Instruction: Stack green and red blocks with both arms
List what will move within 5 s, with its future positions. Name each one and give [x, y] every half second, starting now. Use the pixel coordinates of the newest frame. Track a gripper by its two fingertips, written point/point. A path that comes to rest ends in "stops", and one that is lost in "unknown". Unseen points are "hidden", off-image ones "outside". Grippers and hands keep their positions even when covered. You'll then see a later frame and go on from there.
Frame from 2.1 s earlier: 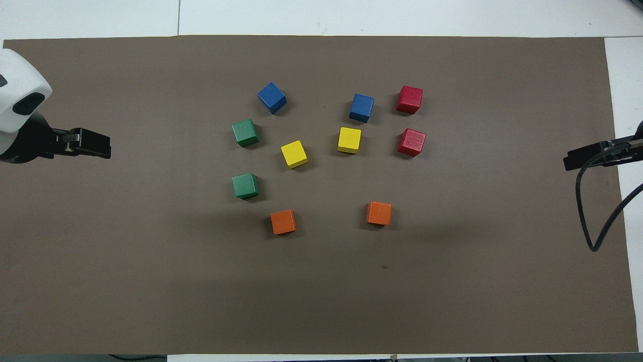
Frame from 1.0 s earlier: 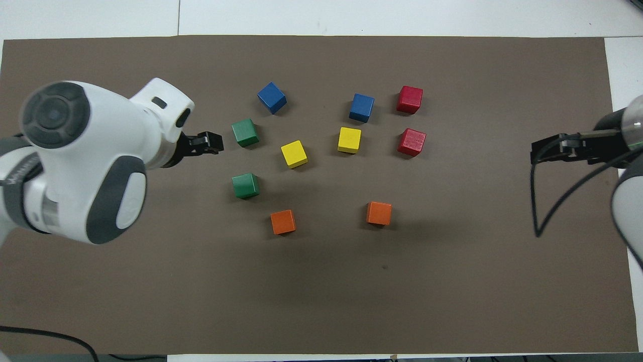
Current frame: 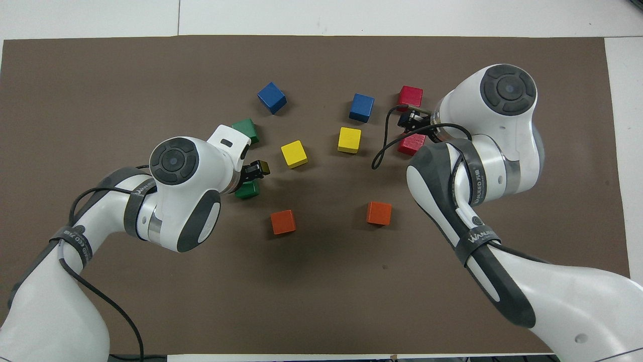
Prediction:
green block: [245, 186] [240, 184] [180, 173] [128, 164] stops
green block: [245, 133] [245, 133] [245, 133] [245, 133] [245, 133] [245, 133] [245, 133] [245, 133] [245, 133] [234, 134] [171, 139]
red block: [411, 142] [411, 142] [411, 142] [413, 143] [423, 142] [472, 143] [515, 147] [519, 148] [517, 149] [517, 149] hidden
robot's left gripper: [259, 172]/[226, 184] [257, 178]/[236, 186] [181, 162]/[160, 167] [135, 161]/[114, 161] [138, 163]/[118, 163] [142, 156]/[106, 156] [221, 114]/[185, 128] [237, 107]/[206, 127] [254, 120]/[224, 136] [253, 122]/[228, 136] [177, 130]/[154, 135]
robot's right gripper: [443, 143]/[408, 129] [431, 149]/[397, 136] [434, 150]/[400, 139] [430, 150]/[401, 142] [426, 148]/[406, 143] [487, 142]/[465, 140] [530, 152]/[509, 153] [524, 151]/[503, 152] [533, 149]/[502, 151] [558, 123]/[517, 128] [477, 103]/[436, 100]

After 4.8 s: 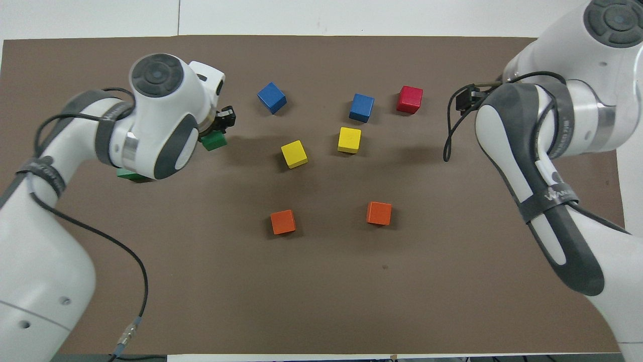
green block: [212, 137] [118, 145] [110, 154] [118, 159] stops
red block: [410, 99] [410, 99] hidden hidden hidden hidden [522, 126] [526, 134] [526, 139] stops
robot's left gripper: [220, 128]/[201, 136] [124, 140]/[101, 142] [122, 149]/[100, 150] [129, 153]/[108, 154] [130, 155]/[107, 156] [110, 145]/[67, 147] [64, 172]/[8, 175] [62, 167]/[7, 171] [68, 163]/[13, 167] [70, 165]/[16, 169] [68, 161]/[13, 165]
robot's right gripper: [506, 111]/[464, 110] [437, 96]/[400, 93] [428, 95]/[394, 91] [428, 96]/[395, 90] [421, 96]/[402, 92] [463, 87]/[441, 85] [527, 118]/[505, 118] [535, 132]/[513, 132] [535, 132]/[514, 133] [540, 140]/[505, 140] [569, 138]/[527, 139]

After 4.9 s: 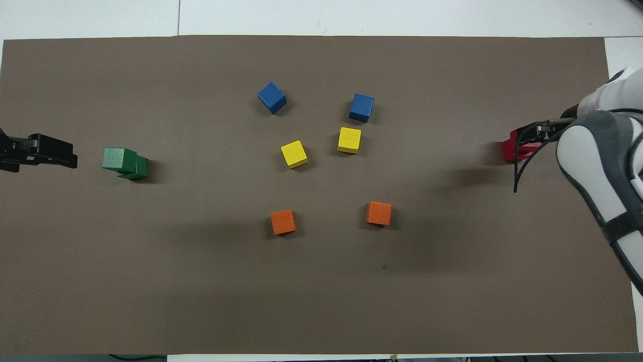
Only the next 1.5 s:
robot's right gripper: [560, 141]/[520, 141] [610, 155]/[560, 157] [622, 167]/[570, 170] [620, 166]/[567, 171]

